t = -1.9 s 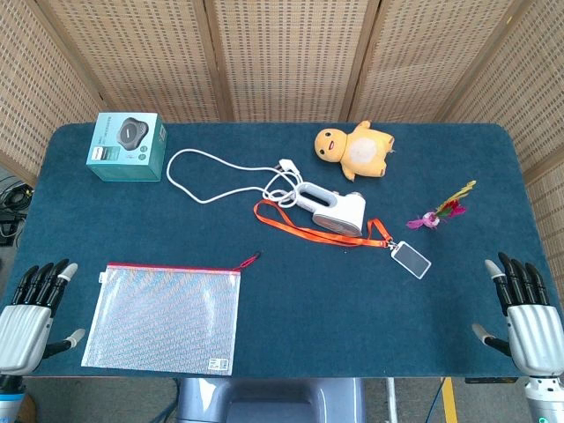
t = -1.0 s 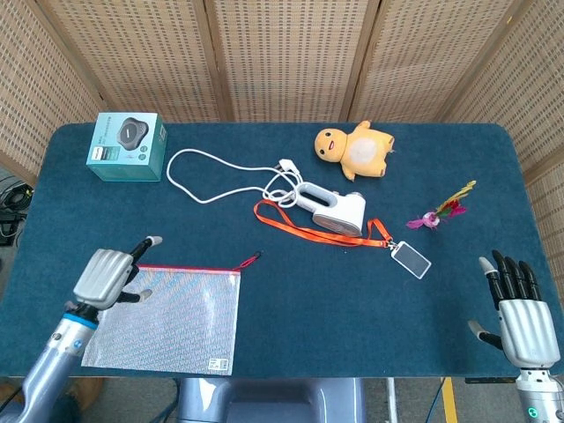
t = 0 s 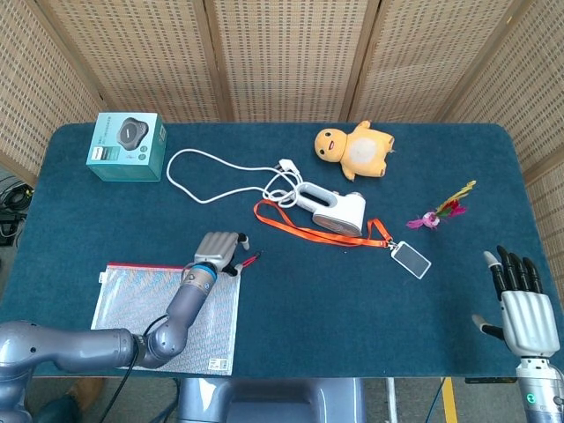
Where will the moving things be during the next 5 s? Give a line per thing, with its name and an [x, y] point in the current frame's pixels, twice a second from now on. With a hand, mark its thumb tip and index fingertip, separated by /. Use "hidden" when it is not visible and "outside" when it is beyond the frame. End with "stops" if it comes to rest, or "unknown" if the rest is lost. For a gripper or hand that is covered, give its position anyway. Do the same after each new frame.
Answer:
clear mesh pouch with red zipper: [166, 318] [166, 318] [166, 318] [166, 318] [166, 318] [168, 317] [182, 309] [211, 298] [225, 293] [230, 292] [233, 291]
left robot hand: [241, 267]/[247, 248] [248, 271]/[253, 252] [253, 277]/[259, 262] [251, 274]/[255, 262] [248, 270]/[253, 263] [248, 266]/[251, 260] [257, 253]/[260, 248] [280, 250]/[283, 244] [289, 244]/[293, 239] [295, 244]/[298, 239] [296, 243]/[300, 238]
right robot hand: [474, 317]/[486, 253] [476, 316]/[488, 252] [476, 316]/[488, 253] [475, 317]/[487, 253] [474, 318]/[486, 254] [469, 317]/[480, 253] [438, 304]/[439, 241] [375, 292]/[370, 240] [313, 283]/[310, 242] [295, 270]/[300, 231] [288, 263]/[295, 231]

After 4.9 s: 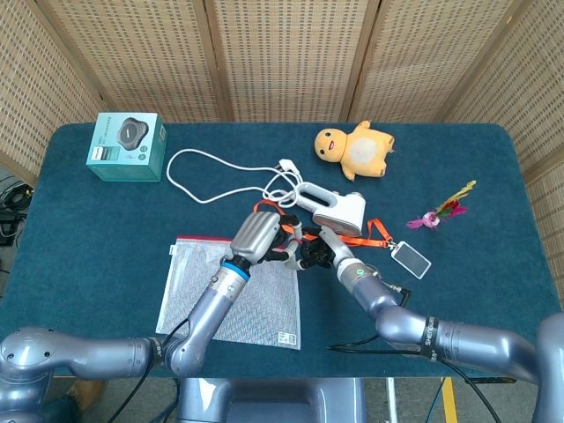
clear mesh pouch with red zipper: [233, 291] [236, 289] [240, 286] [253, 285] [265, 282] [271, 275] [269, 263] [276, 256] [281, 249] [283, 249] [275, 259]
left robot hand: [296, 243]/[300, 238] [296, 244]/[300, 240] [291, 244]/[294, 239] [274, 240]/[279, 234] [265, 235]/[269, 229] [253, 228]/[257, 222] [224, 221]/[228, 215] [199, 223]/[204, 217] [181, 221]/[185, 216] [178, 221]/[182, 217] [152, 231]/[152, 192]
right robot hand: [287, 263]/[295, 231] [294, 260]/[297, 231] [293, 255]/[298, 233] [294, 245]/[298, 231] [299, 240]/[301, 225] [302, 229]/[308, 215] [313, 222]/[319, 208] [327, 216]/[335, 204] [340, 211]/[347, 197] [345, 211]/[350, 198] [370, 229]/[378, 184]

